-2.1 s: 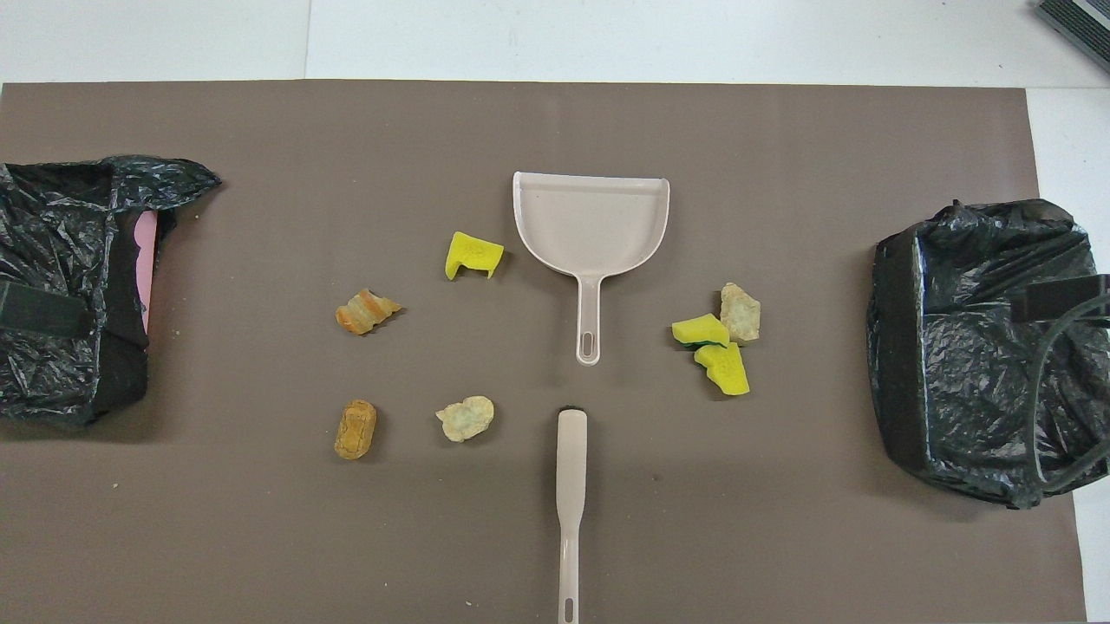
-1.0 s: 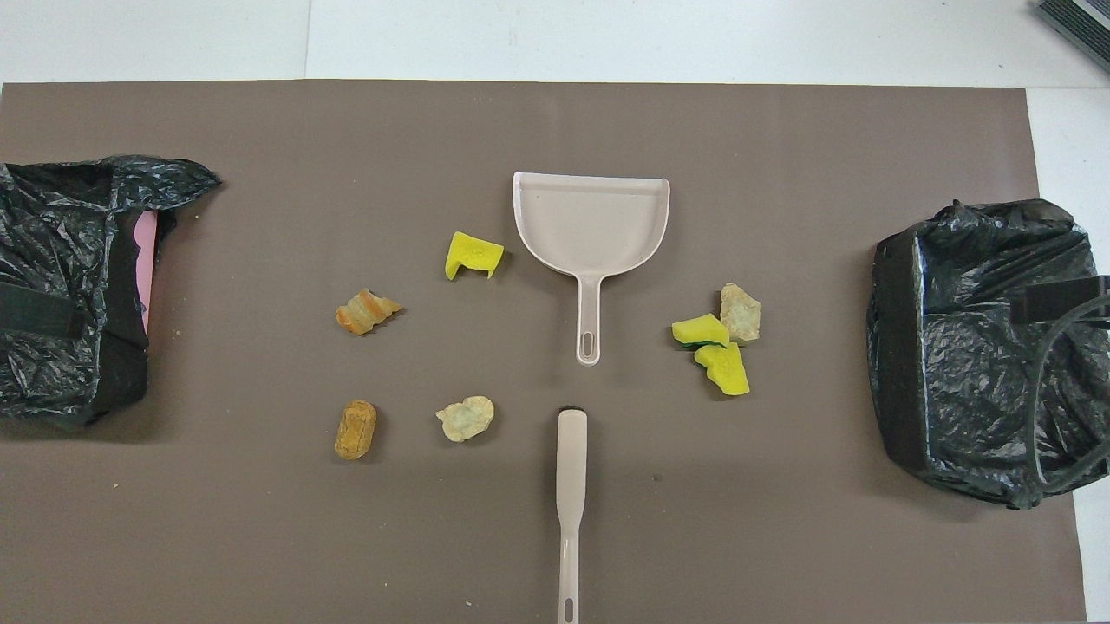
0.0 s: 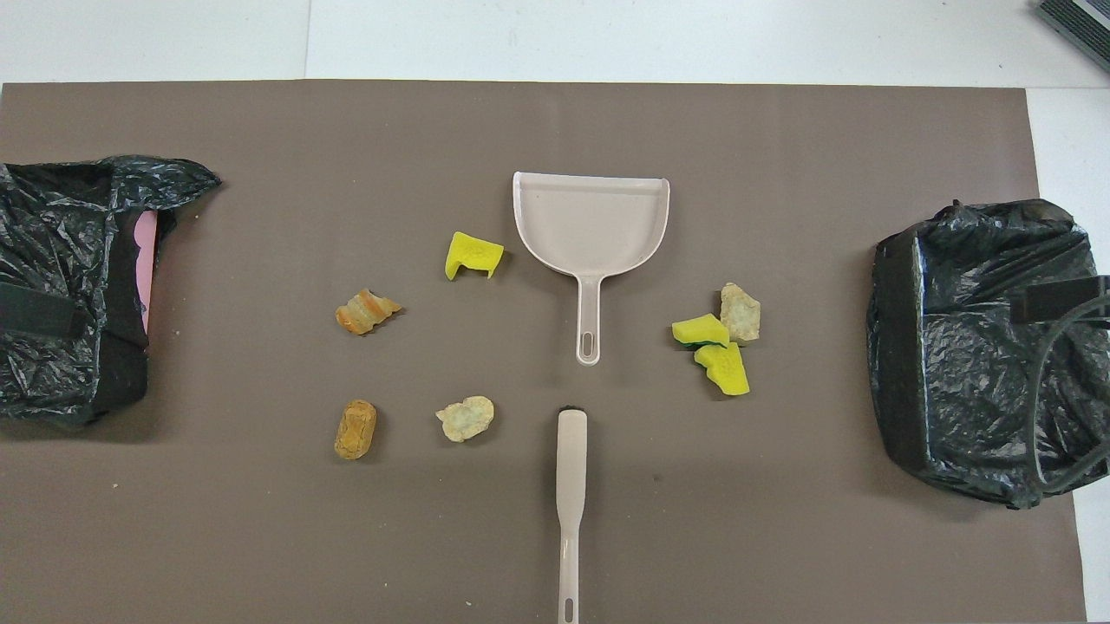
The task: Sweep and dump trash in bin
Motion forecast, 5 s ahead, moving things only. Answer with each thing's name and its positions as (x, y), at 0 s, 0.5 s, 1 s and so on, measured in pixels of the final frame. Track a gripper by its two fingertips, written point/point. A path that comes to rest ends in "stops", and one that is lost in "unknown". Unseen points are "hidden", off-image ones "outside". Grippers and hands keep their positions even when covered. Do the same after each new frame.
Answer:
robot's left gripper: (69, 327)/outside (70, 327)/outside (73, 328)/outside (89, 332)/outside (213, 380)/(105, 355) (426, 418)/(335, 393) (528, 482)/(449, 458) (590, 544)/(522, 524) (597, 563)/(533, 547) (588, 567)/(527, 555) (575, 560)/(549, 556)

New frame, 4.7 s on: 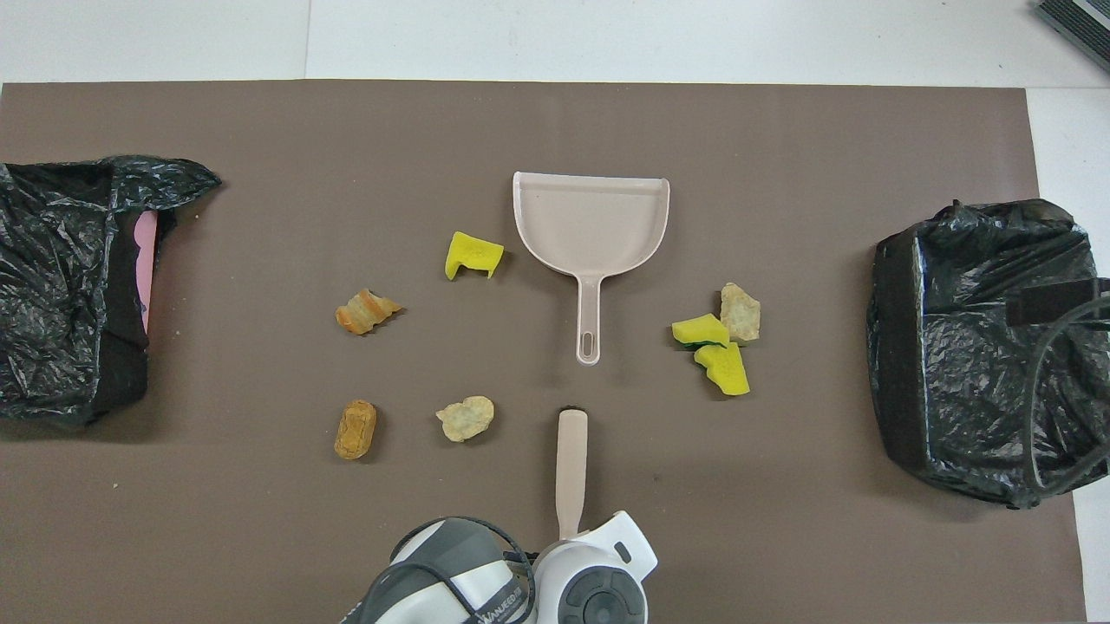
beige dustpan: (591, 239) (591, 239) (591, 239) (591, 239) (591, 239) (591, 239) (591, 239) (591, 240) (595, 224) (608, 212) (617, 320)
beige hand brush: (569, 511) (567, 510) (552, 513) (461, 462) (382, 450) (319, 462) (338, 465) (390, 458) (389, 447) (357, 428) (270, 351)
brown oblong nugget: (356, 428) (356, 428) (356, 428) (356, 428) hidden hidden (366, 418) (418, 406) (441, 402) stops
pale rounded bread piece: (465, 418) (465, 418) (465, 418) (465, 418) (465, 418) (465, 418) (465, 418) (476, 420) (486, 419) stops
robot's left gripper: (579, 567)/(532, 558) (574, 556)/(556, 553) (554, 561)/(536, 558) (482, 517)/(462, 517) (363, 470)/(342, 476) (329, 521)/(310, 530) (369, 499)/(351, 509) (418, 493)/(401, 499) (416, 493)/(398, 495) (302, 423)/(281, 423) (252, 387)/(234, 383)
robot's right gripper: outside/(1017, 310) outside/(1015, 310) (1083, 310)/(979, 312) (894, 267)/(809, 266) (720, 272)/(649, 257) (633, 295)/(567, 289) (623, 319)/(560, 317) (614, 321)/(578, 321) (617, 309)/(595, 312) (722, 301)/(705, 317) (731, 330)/(726, 352)

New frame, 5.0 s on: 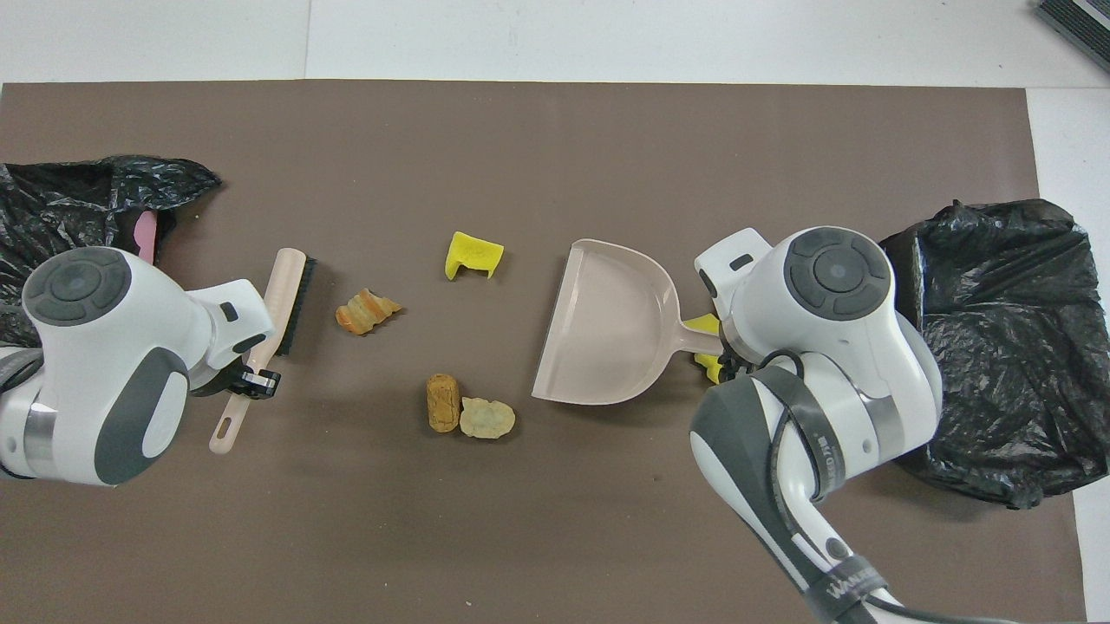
beige dustpan: (617, 329) (619, 346) (604, 374) (597, 379) (593, 380) (593, 380) (593, 380) (592, 379) (587, 371) stops
beige hand brush: (264, 345) (285, 363) (362, 419) (399, 439) (448, 462) (510, 479) (510, 456) (460, 404) (377, 294) (391, 286) (464, 357)
striped croissant piece: (366, 312) (368, 312) (431, 339) (446, 342) (465, 341) (489, 341) (489, 341) (489, 341) (489, 341) (489, 341) (533, 382)
brown oblong nugget: (442, 402) (442, 402) (442, 402) (446, 401) (483, 406) (548, 411) (562, 403) (561, 401) (558, 391) stops
pale rounded bread piece: (487, 418) (487, 418) (487, 418) (489, 418) (525, 422) (590, 419) (600, 405) (600, 403) stops
notched yellow sponge piece: (474, 255) (474, 255) (474, 255) (474, 255) (474, 255) (474, 255) (474, 255) (474, 255) (474, 255) (474, 255) (533, 325)
robot's left gripper: (254, 388)/(236, 383) (302, 426)/(285, 420) (363, 464)/(346, 458) (393, 476)/(375, 475) (460, 496)/(442, 496) (530, 523)/(512, 521) (487, 471)/(468, 469) (381, 360)/(363, 355) (347, 305)/(331, 296) (380, 315)/(366, 305) (446, 386)/(433, 375)
robot's right gripper: (731, 332)/(726, 355) (723, 357)/(721, 381) (706, 372)/(704, 395) (699, 374)/(697, 396) (697, 375)/(695, 397) (697, 375)/(695, 397) (697, 376)/(695, 398) (698, 385)/(692, 406) stops

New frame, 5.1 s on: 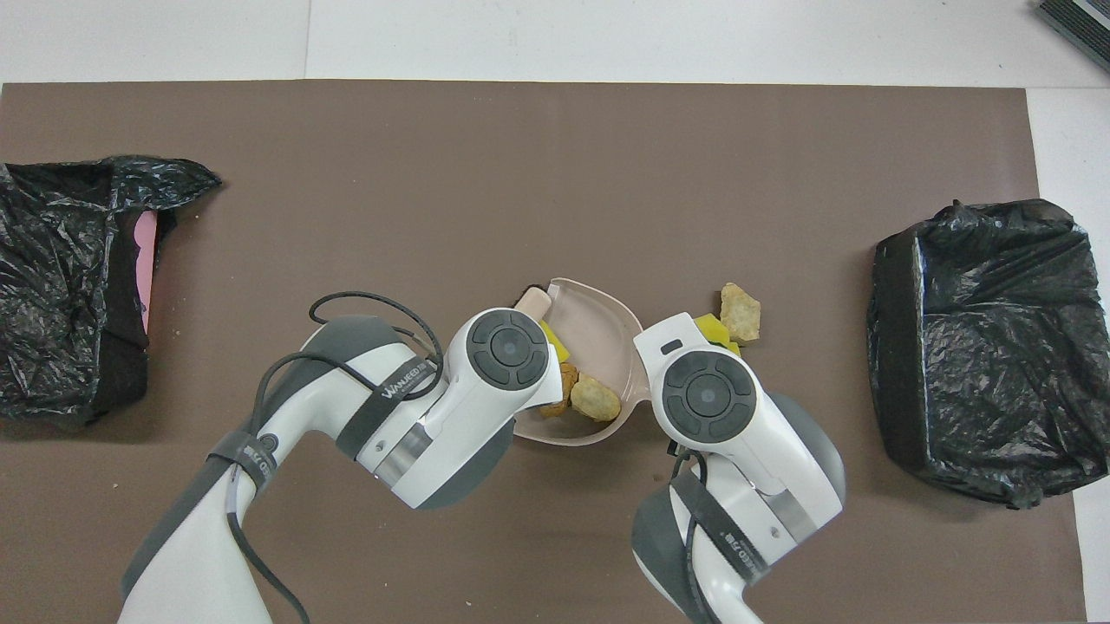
beige dustpan: (586, 369) (586, 369) (586, 368) (587, 367) (675, 331) (937, 329) (1077, 360) (1082, 371) (1085, 376) (1095, 387) (1100, 392)
beige hand brush: (480, 374) (513, 388) (509, 409) (481, 428) (495, 500) (517, 562) (527, 577) stops
striped croissant piece: (545, 392) (554, 403) (555, 408) (552, 404) (623, 367) (877, 363) (1019, 395) (1015, 409) (979, 407) (1005, 432) (1020, 444)
brown oblong nugget: (560, 388) (573, 403) (579, 410) (578, 409) (656, 374) (924, 375) (1071, 409) (1065, 419) (1026, 419) (998, 419) (985, 419)
pale rounded bread piece: (595, 397) (607, 398) (614, 398) (615, 396) (698, 363) (971, 367) (1105, 399) (1096, 402) (1067, 409) (988, 402) (950, 399)
notched yellow sponge piece: (548, 343) (583, 358) (601, 363) (600, 361) (680, 321) (955, 317) (1095, 348) (1048, 340) (1006, 337) (1002, 343) (1002, 347)
robot's left gripper: (466, 407)/(452, 397) (531, 437)/(514, 430) (506, 444)/(487, 439) (487, 512)/(466, 512) (525, 600)/(506, 601) outside outside (565, 556)/(492, 557) (474, 408)/(387, 408) (301, 335)/(198, 330) (221, 352)/(109, 346)
robot's right gripper: (695, 388)/(689, 408) (695, 388)/(689, 409) (695, 388)/(689, 409) (727, 377)/(719, 399) (897, 346)/(886, 371) outside outside outside outside outside outside

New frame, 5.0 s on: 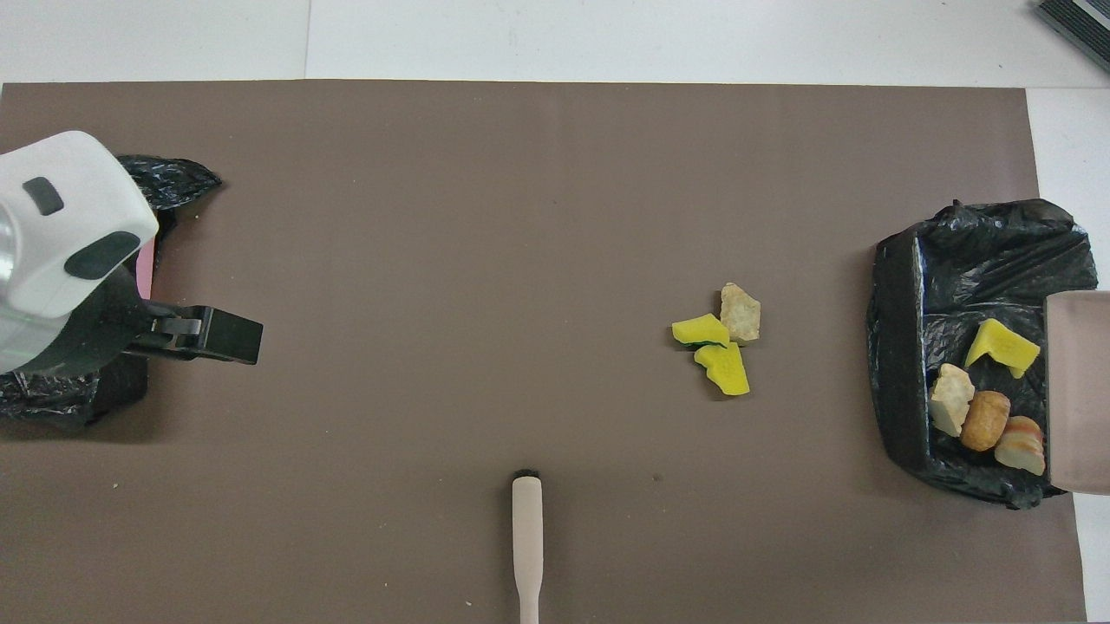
beige dustpan: (1100, 392) (1020, 316) (846, 261) (726, 244) (581, 256) (535, 249) (534, 252) stops
robot's left gripper: (218, 352)/(107, 345) (200, 348)/(87, 340) (180, 347)/(69, 333) (174, 346)/(62, 333) (173, 347)/(62, 334) (173, 350)/(61, 337) (175, 349)/(63, 336) (178, 323)/(66, 309) (264, 277)/(164, 259) (429, 280)/(349, 262) (537, 302)/(468, 292)
robot's right gripper: outside outside (935, 352)/(909, 369) (679, 346)/(654, 350) (560, 359)/(538, 357) (539, 344)/(517, 342) (554, 361)/(517, 360) (587, 405)/(514, 410) (576, 543)/(501, 553) (566, 613)/(498, 622) outside

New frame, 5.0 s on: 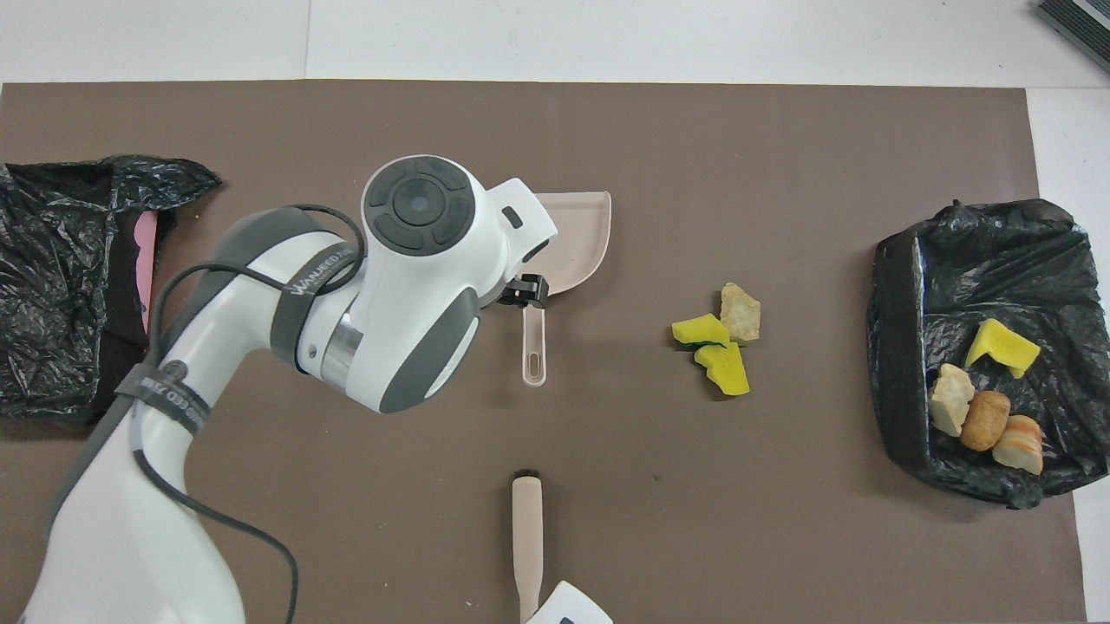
beige dustpan: (532, 258) (532, 258) (532, 258) (532, 258) (533, 259) (536, 270) (533, 299) (539, 360) (539, 378) (539, 394) (539, 399)
beige hand brush: (529, 575) (529, 575) (529, 575) (529, 571) (557, 536) (696, 458) (811, 376) (795, 385) (711, 410) (641, 436) (680, 423)
small yellow sponge piece: (701, 329) (701, 329) (701, 329) (701, 329) (701, 329) (701, 329) (701, 329) (697, 331) (631, 378) hidden hidden
jagged yellow sponge piece: (723, 367) (723, 367) (723, 367) (723, 367) (723, 367) (723, 367) (723, 367) (722, 369) (667, 398) hidden hidden
beige angular bread chunk: (741, 312) (741, 312) (741, 312) (741, 312) (741, 312) (741, 312) (741, 312) (735, 314) (658, 344) (587, 372) (565, 380)
robot's left gripper: (539, 303)/(470, 293) (553, 304)/(487, 298) (554, 304)/(493, 300) (548, 308)/(502, 305) (544, 312)/(518, 310) (529, 327)/(507, 321) (498, 349)/(480, 334) (489, 406)/(476, 387) (485, 426)/(474, 406) (480, 447)/(469, 427) (476, 443)/(466, 422)
robot's right gripper: outside outside outside outside (622, 594)/(602, 598) (737, 514)/(716, 518) (849, 421)/(830, 425) (825, 434)/(806, 439) (736, 465)/(718, 470) (639, 505)/(622, 509) (716, 485)/(697, 490)

